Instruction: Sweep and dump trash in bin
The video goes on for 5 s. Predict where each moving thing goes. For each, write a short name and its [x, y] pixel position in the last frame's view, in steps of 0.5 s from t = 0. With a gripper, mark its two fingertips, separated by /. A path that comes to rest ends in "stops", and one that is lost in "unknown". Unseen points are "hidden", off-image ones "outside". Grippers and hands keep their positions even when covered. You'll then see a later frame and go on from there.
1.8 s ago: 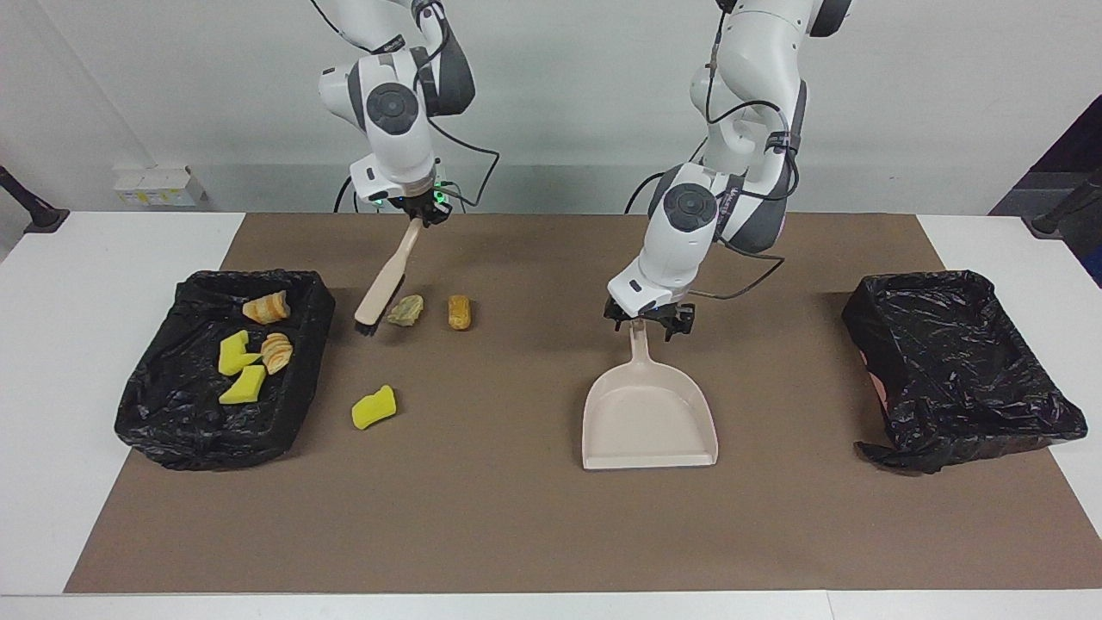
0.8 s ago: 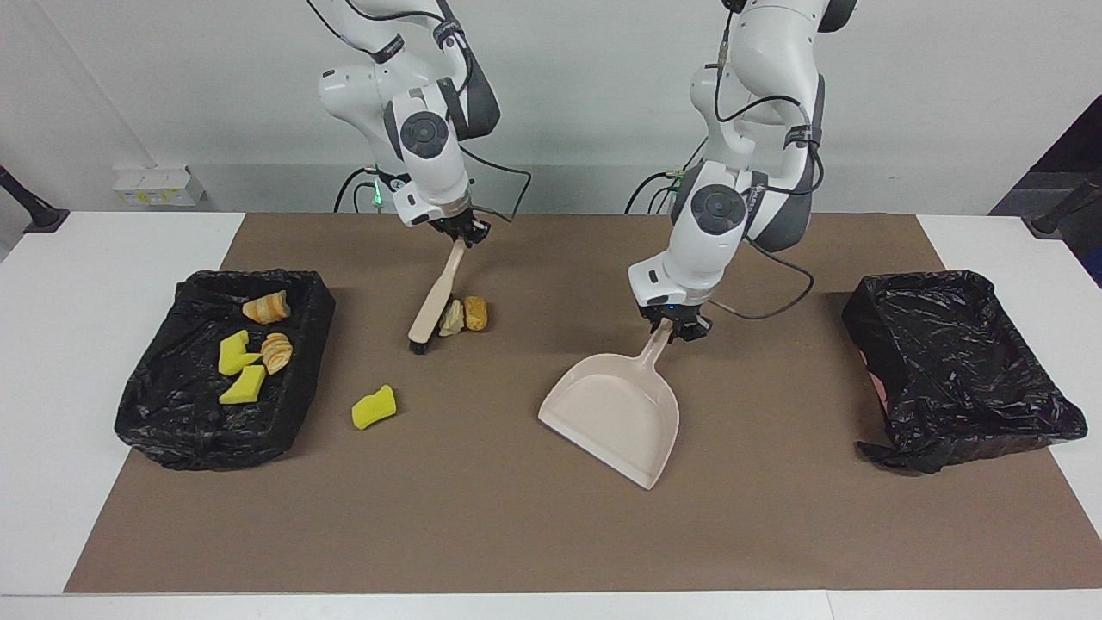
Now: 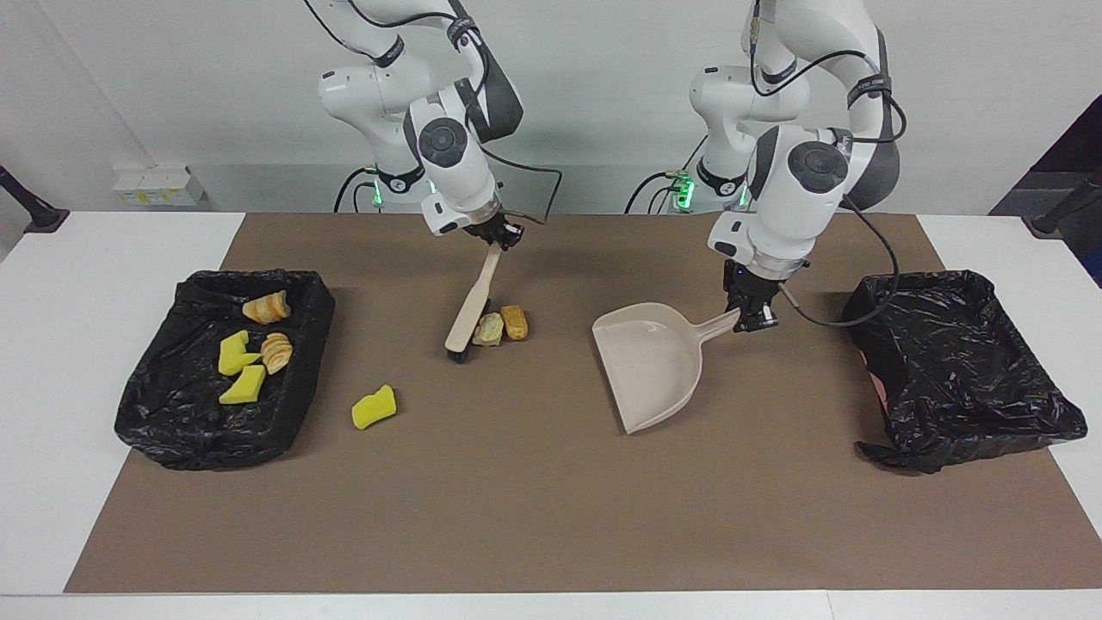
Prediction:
beige hand brush: [472, 305] [510, 298] [572, 282] [600, 272] [614, 275] [610, 270] [534, 286] [449, 307] [377, 337] [345, 370] [403, 359]
beige dustpan: [651, 360] [626, 337] [632, 334] [639, 346] [647, 360] [647, 365] [632, 360] [616, 355] stops
pale croissant piece: [487, 329] [526, 320] [588, 313] [619, 313] [625, 326] [623, 331] [610, 324] [597, 317] stops
golden-brown bread piece: [513, 322] [549, 319] [603, 322] [629, 335] [635, 352] [635, 358] [621, 353] [605, 348] stops
yellow sponge piece: [374, 406] [374, 406] [374, 406] [374, 406] [374, 406] [374, 406] [374, 406] [374, 406] [374, 406] [382, 403] [429, 385]
robot's left gripper: [729, 315]/[736, 329] [703, 300]/[709, 313] [705, 300]/[712, 313] [711, 304]/[720, 316] [712, 307]/[723, 319] [711, 310]/[722, 321] [707, 311]/[717, 323] [686, 309]/[695, 321] stops
robot's right gripper: [495, 245]/[506, 248] [525, 238]/[537, 240] [574, 224]/[586, 225] [584, 218]/[595, 216] [587, 222]/[599, 218] [579, 217]/[590, 213] [520, 215]/[532, 213] [447, 243]/[460, 244] [378, 270]/[392, 272] [337, 310]/[351, 312] [398, 294]/[411, 295]

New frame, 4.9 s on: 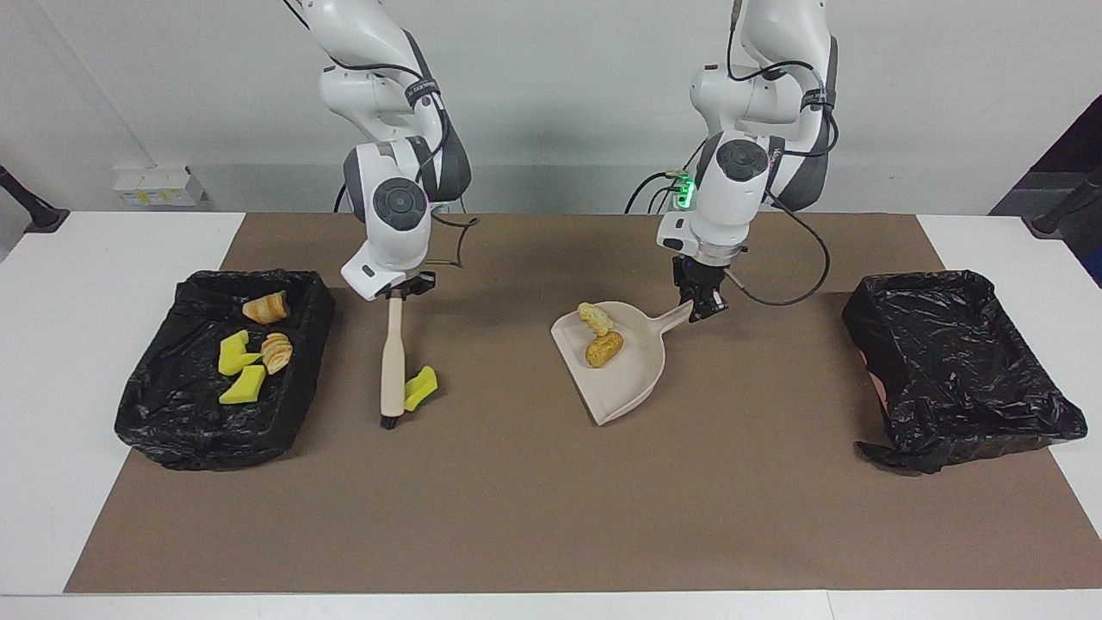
beige hand brush: [393, 362] [469, 341] [538, 321] [566, 316] [575, 309] [581, 287] [587, 261] stops
beige dustpan: [613, 355] [613, 355] [621, 351] [630, 355] [650, 368] [653, 376] [676, 393] [702, 399] [699, 398] stops
pale croissant piece: [594, 317] [594, 317] [598, 315] [604, 321] [623, 337] [624, 352] [642, 374] [667, 382] stops
golden-brown bread piece: [603, 348] [603, 348] [609, 345] [619, 350] [641, 363] [647, 372] [669, 391] [697, 398] stops
yellow sponge piece: [418, 387] [496, 365] [560, 343] [588, 341] [602, 353] [601, 367] [621, 399] [649, 409] stops
robot's left gripper: [684, 309]/[693, 321] [684, 309]/[694, 320] [685, 302]/[695, 314] [693, 305]/[704, 316] [701, 307]/[714, 318] [697, 310]/[710, 320] [717, 320]/[732, 329] [739, 318]/[756, 327] [735, 321]/[750, 329] [718, 322]/[733, 330] [695, 324]/[737, 344]
robot's right gripper: [387, 297]/[400, 298] [460, 277]/[473, 277] [533, 261]/[546, 259] [556, 257]/[568, 256] [561, 253]/[573, 251] [564, 225]/[577, 222] [571, 202]/[583, 201] [574, 200]/[586, 199] [576, 200]/[587, 200] [574, 205]/[585, 205] [577, 208]/[588, 208]

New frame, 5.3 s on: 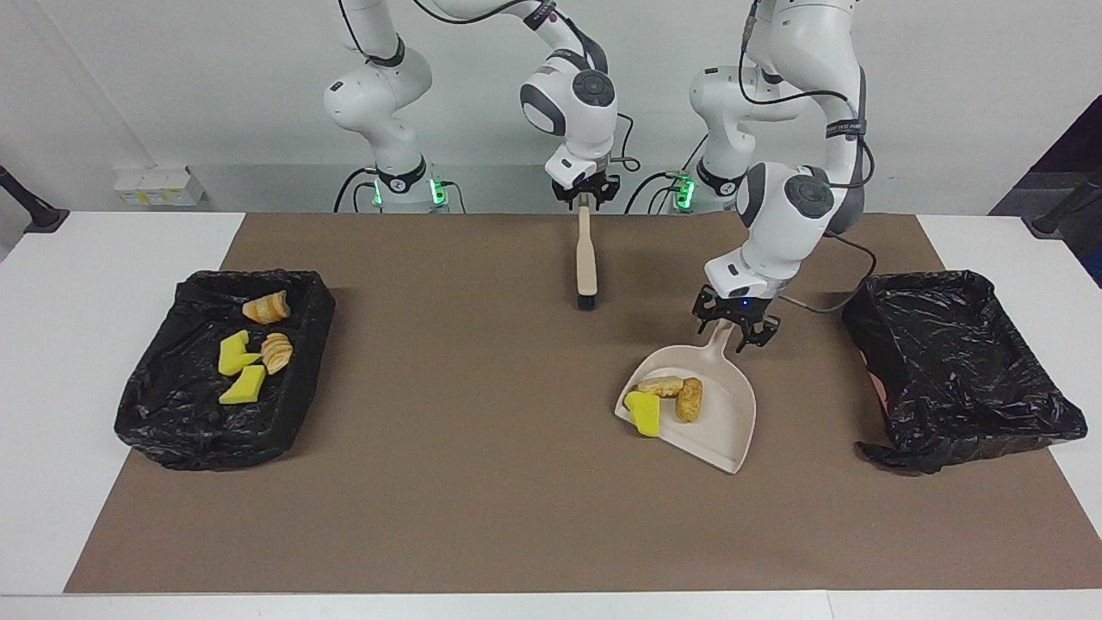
beige dustpan: [692, 400] [708, 404] [782, 397] [877, 368] [956, 328] [1008, 296] [1037, 303] [1055, 336] [1002, 385] [871, 405] [679, 402]
pale croissant piece: [661, 386] [674, 391] [742, 385] [830, 360] [907, 329] [945, 321] [941, 335] stops
golden-brown bread piece: [689, 400] [705, 404] [775, 398] [865, 369] [946, 332] [985, 311] [971, 325] [956, 356] [936, 374] [926, 382] [926, 382]
yellow sponge piece: [642, 412] [657, 416] [728, 414] [825, 395] [909, 364] [942, 355] [953, 359] stops
robot's left gripper: [702, 333]/[738, 350] [726, 344]/[740, 351] [798, 333]/[815, 339] [883, 293]/[901, 297] [970, 246]/[989, 248] [1018, 220]/[1040, 222] [1068, 226]/[1092, 231] outside [1040, 302]/[1068, 307] [863, 330]/[885, 332] [656, 331]/[674, 332]
robot's right gripper: [572, 208]/[596, 208] [566, 216]/[603, 217] [495, 213]/[542, 217] [376, 196]/[433, 205] [325, 180]/[386, 190] [302, 184]/[365, 194] [292, 189]/[355, 199] [285, 190]/[347, 200] [287, 188]/[349, 198] [289, 190]/[351, 200] [292, 203]/[354, 211]

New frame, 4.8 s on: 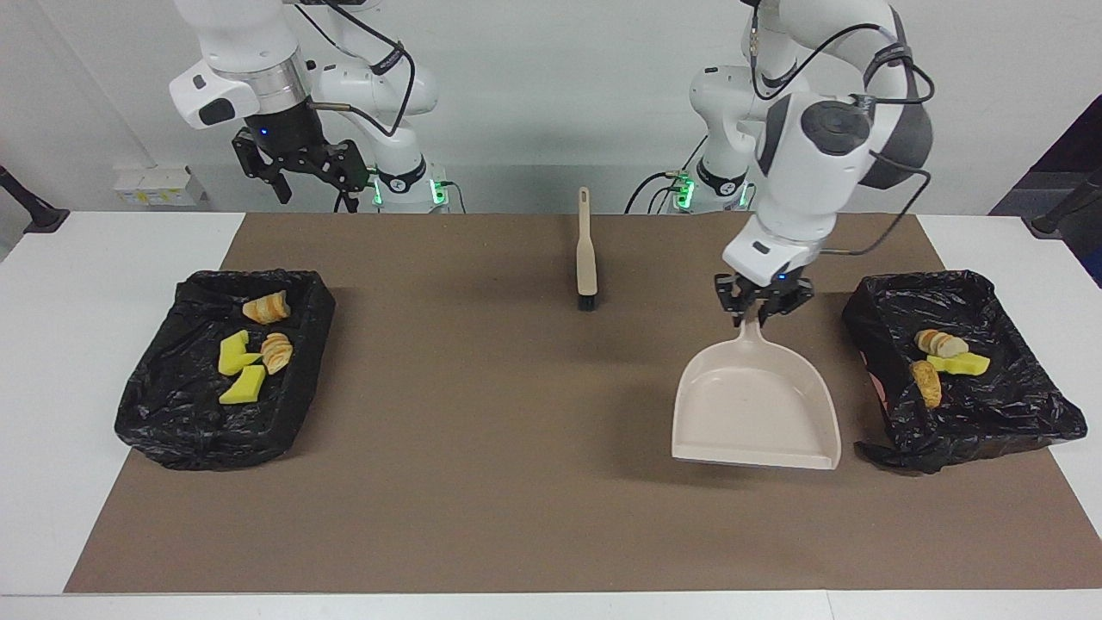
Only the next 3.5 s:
beige dustpan: [754, 400] [596, 404] [581, 398] stops
robot's left gripper: [740, 324]/[759, 325] [587, 339]/[603, 340] [576, 338]/[591, 339] [577, 344]/[614, 344] [661, 349]/[709, 345] [777, 327]/[828, 324] [843, 257]/[900, 253] [850, 231]/[909, 227]

